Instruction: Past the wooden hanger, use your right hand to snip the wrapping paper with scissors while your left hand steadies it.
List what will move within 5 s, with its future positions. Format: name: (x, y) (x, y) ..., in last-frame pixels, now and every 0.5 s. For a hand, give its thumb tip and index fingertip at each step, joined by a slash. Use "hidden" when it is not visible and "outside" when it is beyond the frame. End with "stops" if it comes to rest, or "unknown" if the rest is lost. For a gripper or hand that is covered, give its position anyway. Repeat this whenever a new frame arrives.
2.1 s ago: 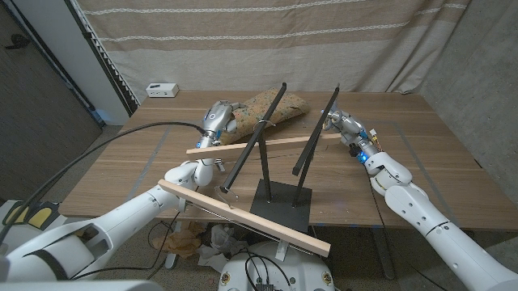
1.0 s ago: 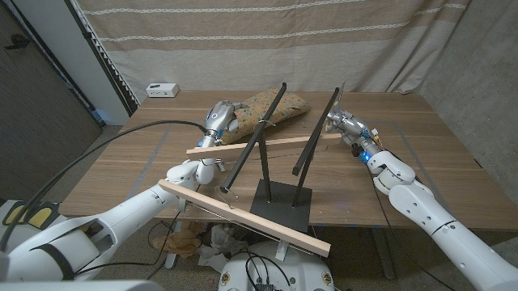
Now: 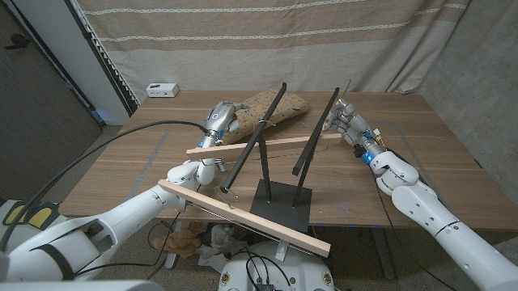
patterned brown wrapping paper: (264, 112) (262, 112) (260, 110) (259, 110) (259, 109) (259, 109) (261, 109) (263, 110) (266, 111) (274, 111) (279, 113)
scissors: (338, 104) (331, 103) (321, 103) (311, 107) (301, 113) (291, 119) (284, 122) (279, 124) (274, 126) (271, 124) (271, 122)
left hand: (236, 124)/(248, 107) (236, 124)/(246, 106) (233, 122)/(244, 104) (233, 120)/(243, 102) (233, 117)/(242, 100) (234, 115)/(242, 98) (235, 114)/(243, 97) (236, 114)/(246, 97) (238, 114)/(248, 98) (243, 116)/(254, 101) (250, 120)/(261, 103)
right hand: (329, 111)/(325, 124) (321, 111)/(324, 123) (312, 112)/(315, 122) (305, 115)/(306, 124) (297, 117)/(297, 128) (290, 120)/(288, 131) (284, 122)/(282, 133) (280, 123)/(279, 133) (277, 124)/(277, 133) (274, 121)/(274, 132) (275, 118)/(275, 131)

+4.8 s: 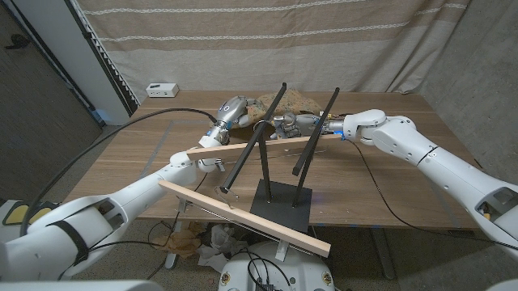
left hand: (248, 118)/(258, 103) (253, 122)/(265, 104) (256, 124)/(266, 106) (258, 126)/(268, 107) (258, 126)/(269, 107) (258, 126)/(269, 107) (256, 125)/(266, 107) (254, 124)/(264, 106) (253, 123)/(263, 106) (252, 122)/(261, 106) (248, 122)/(257, 105)

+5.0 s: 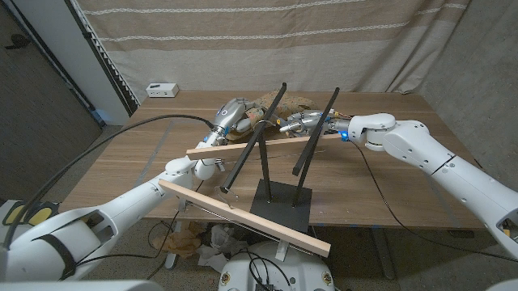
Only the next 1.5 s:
left hand: (248, 122)/(257, 105) (241, 120)/(250, 102) (236, 117)/(244, 99) (231, 118)/(242, 99)

